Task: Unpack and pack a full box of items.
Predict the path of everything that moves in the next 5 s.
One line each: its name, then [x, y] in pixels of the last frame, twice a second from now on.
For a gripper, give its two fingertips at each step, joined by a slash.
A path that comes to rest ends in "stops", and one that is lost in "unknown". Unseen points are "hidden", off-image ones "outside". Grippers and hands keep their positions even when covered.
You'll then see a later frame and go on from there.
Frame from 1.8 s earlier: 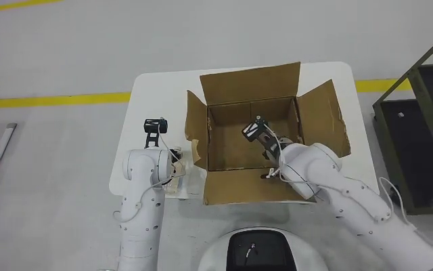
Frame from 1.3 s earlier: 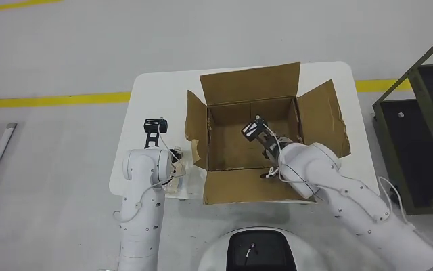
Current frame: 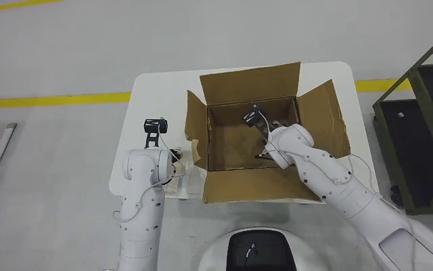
round metal flange: [275, 128] [275, 128] [275, 128] hidden hidden hidden [269, 117] [270, 120] [272, 126] [307, 141] [343, 157]
robot's right gripper: [264, 138]/[279, 126] [263, 140]/[283, 125] [262, 141]/[277, 130] [256, 139]/[268, 131] [258, 140]/[270, 131] [259, 142]/[268, 136] [260, 121]/[267, 118] [271, 119]/[276, 120] [271, 122]/[275, 123] [318, 85]/[324, 84] [382, 113]/[391, 113]

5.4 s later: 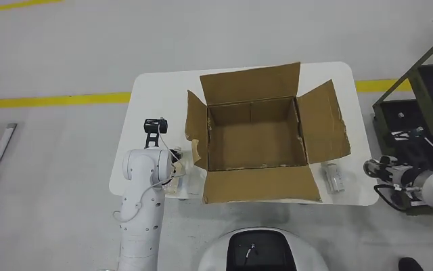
round metal flange: [371, 169] [362, 174] [354, 176] [350, 175] stops
robot's left gripper: [145, 154]/[184, 155] [145, 154]/[184, 155] [144, 154]/[184, 155] [144, 154]/[184, 155] [144, 154]/[184, 155] [144, 154]/[184, 155] [144, 154]/[184, 155] [143, 153]/[183, 154] [138, 154]/[179, 159] [145, 162]/[183, 172] [151, 174]/[187, 180]
robot's right gripper: [370, 165]/[379, 165] [360, 177]/[368, 175] [350, 174]/[358, 173] [346, 173]/[356, 171] [340, 168]/[371, 163] [374, 103]/[432, 91] [393, 83]/[394, 83] [384, 84]/[384, 83] [369, 86]/[370, 86] [363, 88]/[363, 88] [362, 90]/[362, 90]

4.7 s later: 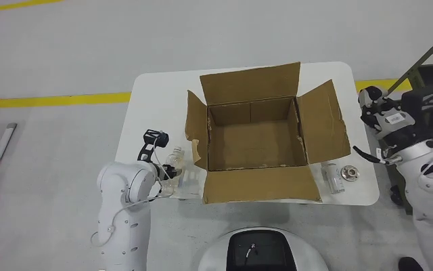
clear plastic water bottle: [173, 171] [173, 171] [171, 148] [169, 125] [167, 102] [173, 74] [175, 79] [170, 76] [181, 75] [214, 92] [229, 111]
robot's left gripper: [145, 162]/[183, 172] [152, 175]/[187, 181] [161, 174]/[188, 180] [162, 164]/[178, 166] [161, 110]/[179, 110] [167, 78]/[186, 78] [170, 91]/[189, 91] [163, 86]/[182, 86] [165, 74]/[184, 75] [215, 108]/[232, 113] [218, 114]/[235, 118]
robot's right gripper: [361, 90]/[361, 90] [359, 92]/[360, 92] [363, 93]/[363, 93] [365, 89]/[366, 89] [364, 89]/[364, 89] [364, 89]/[364, 89] [357, 92]/[357, 92] [355, 91]/[355, 91] [355, 92]/[356, 92] [365, 92]/[365, 91] [372, 92]/[373, 92]

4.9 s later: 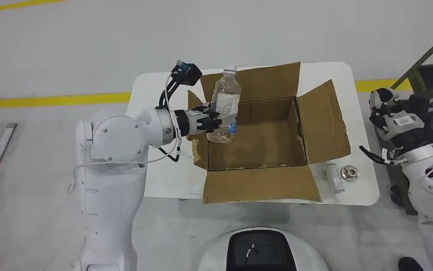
clear plastic water bottle: [225, 106] [244, 130] [242, 148] [242, 149] [239, 139] [229, 149] stops
robot's left gripper: [218, 113]/[235, 118] [237, 137]/[254, 141] [232, 156]/[250, 156] [233, 154]/[250, 155] [229, 142]/[247, 141] [214, 145]/[247, 142] [213, 118]/[253, 125] [158, 91]/[206, 102] [155, 94]/[202, 104] [136, 91]/[186, 106] [133, 92]/[183, 106]
robot's right gripper: [372, 91]/[373, 91] [370, 93]/[371, 93] [373, 93]/[374, 93] [369, 93]/[370, 93] [370, 91]/[371, 91] [369, 91]/[369, 91] [372, 93]/[372, 93] [366, 95]/[366, 95] [363, 98]/[363, 98] [383, 127]/[383, 126] [373, 137]/[374, 137]

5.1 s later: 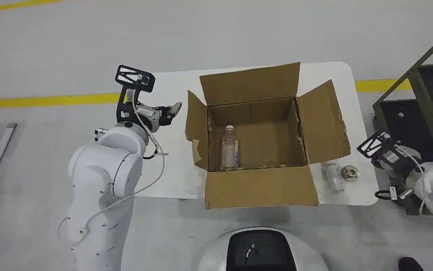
small white spray bottle: [334, 175] [334, 175] [334, 175] [334, 175] [334, 175] [334, 175] [332, 175] [338, 168] [316, 139] [295, 110] [256, 143]
robot's right gripper: [370, 142]/[370, 142] [352, 168]/[353, 168] [339, 171]/[351, 168] [325, 177]/[360, 166] [324, 176]/[365, 166] [314, 177]/[349, 168] [310, 180]/[345, 171] [331, 166]/[339, 165] [382, 99]/[385, 103] [289, 109]/[292, 110] [252, 143]/[258, 142]

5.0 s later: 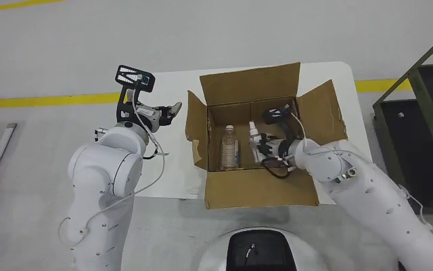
round metal flange: [350, 173] hidden hidden [350, 173] [350, 173] [350, 173] [350, 173] [349, 173] [349, 173] [349, 157] [361, 106]
small white spray bottle: [256, 143] [253, 150] stops
robot's right gripper: [252, 143]/[258, 142] [242, 146]/[265, 142] [270, 108]/[300, 104] [376, 107]/outside [354, 171]/[397, 155] [339, 184]/[374, 169] [339, 179]/[366, 169] [341, 176]/[358, 170] [342, 175]/[357, 170] [346, 163]/[350, 162] [357, 95]/[359, 96]

